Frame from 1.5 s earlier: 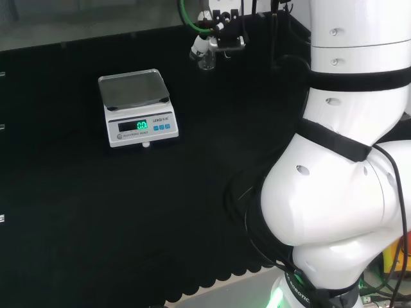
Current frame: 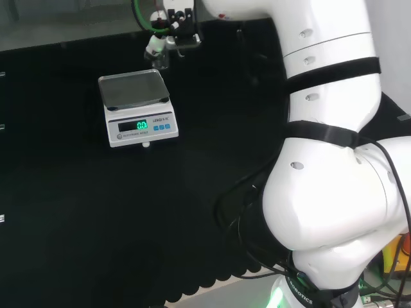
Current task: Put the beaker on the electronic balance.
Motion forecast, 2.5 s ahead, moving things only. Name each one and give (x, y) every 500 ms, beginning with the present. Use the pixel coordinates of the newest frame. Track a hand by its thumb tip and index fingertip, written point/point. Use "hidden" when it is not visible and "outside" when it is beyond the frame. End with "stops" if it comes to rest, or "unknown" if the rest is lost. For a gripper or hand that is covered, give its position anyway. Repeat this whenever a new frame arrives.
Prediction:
clear glass beaker: (160, 54) (147, 70) (139, 83) (136, 88) stops
white and black robot hand: (148, 57)/(170, 52) (137, 75)/(158, 69) (129, 86)/(150, 81) (127, 89)/(147, 83) (122, 79)/(148, 70) (119, 71)/(149, 62)

